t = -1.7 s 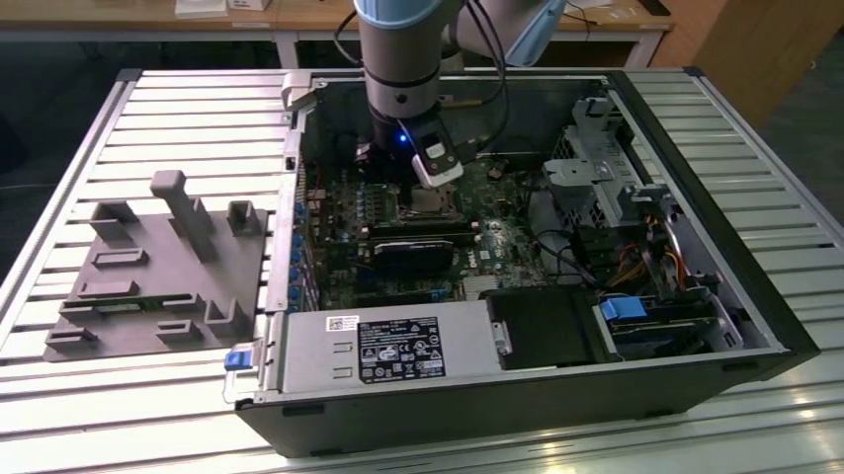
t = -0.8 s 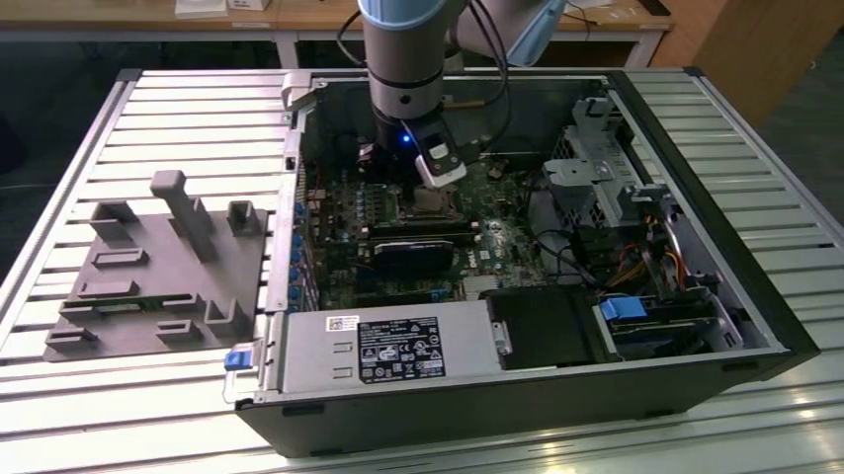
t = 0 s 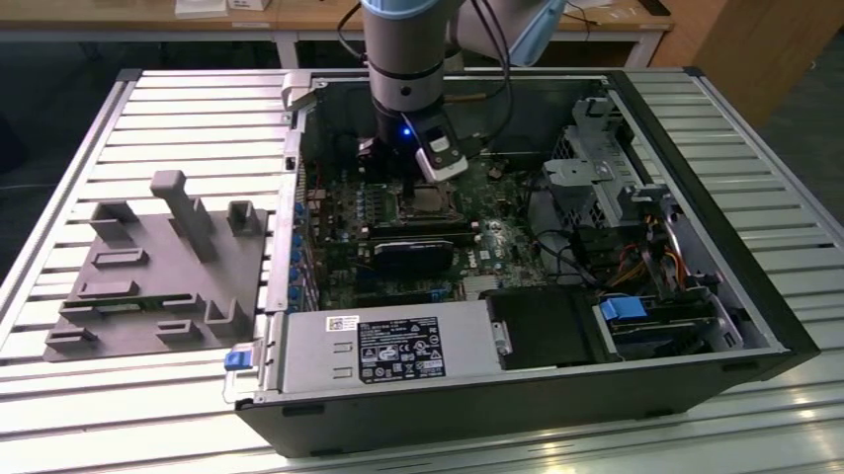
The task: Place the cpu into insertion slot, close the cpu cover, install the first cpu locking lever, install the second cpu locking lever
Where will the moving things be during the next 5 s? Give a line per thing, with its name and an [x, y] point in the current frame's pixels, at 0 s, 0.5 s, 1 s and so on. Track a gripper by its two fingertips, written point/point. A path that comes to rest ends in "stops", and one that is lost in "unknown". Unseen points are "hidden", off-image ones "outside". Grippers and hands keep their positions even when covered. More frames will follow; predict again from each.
gripper: [411, 198]/[411, 198] [412, 199]/[412, 199] [418, 201]/[418, 201] [429, 201]/[428, 201] [430, 200]/[429, 200] [430, 194]/[430, 194] stops

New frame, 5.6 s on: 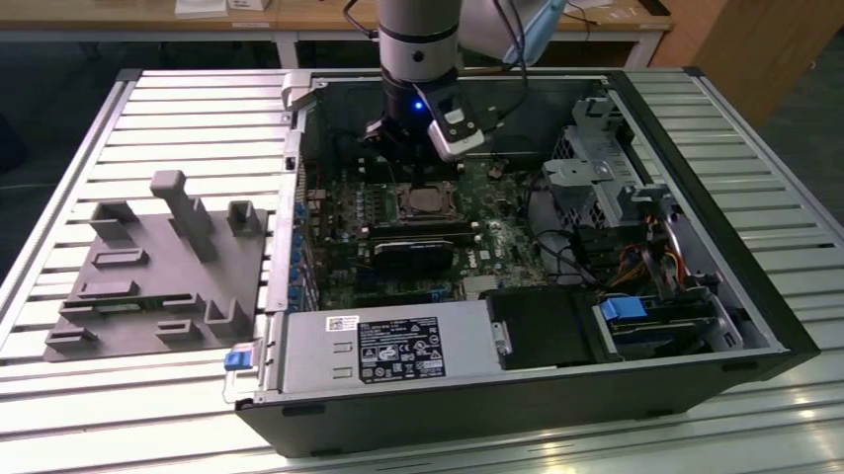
gripper: [421, 189]/[421, 189] [413, 189]/[412, 189] [402, 190]/[402, 190] [394, 190]/[394, 190] [388, 189]/[387, 189] [385, 185]/[385, 185] [383, 180]/[383, 180] [381, 174]/[381, 174] stops

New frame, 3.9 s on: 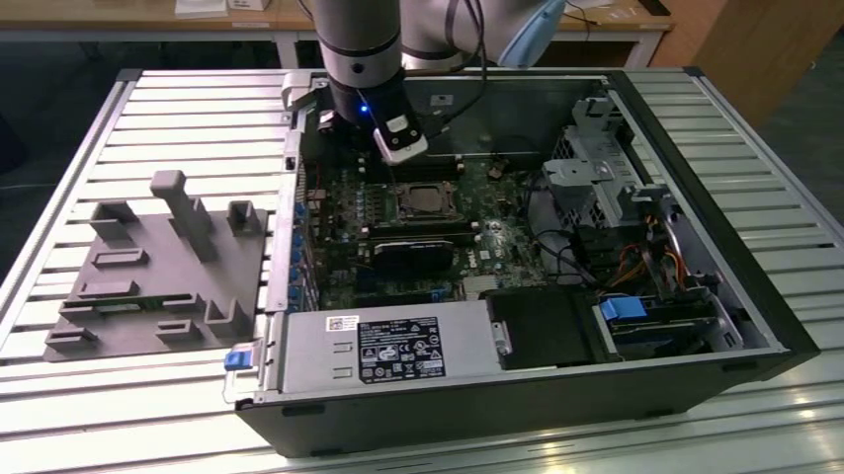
metal cpu locking lever: [390, 170] [392, 169] [394, 168] [396, 167] [398, 166] [418, 174] stops
gripper: [381, 171]/[380, 171] [381, 171]/[380, 171] [381, 168]/[380, 168] [385, 168]/[385, 168] [394, 168]/[393, 168] [401, 167]/[401, 167] [403, 168]/[403, 168] [407, 169]/[406, 169] [412, 169]/[411, 169] [417, 169]/[417, 169] [421, 169]/[420, 169]

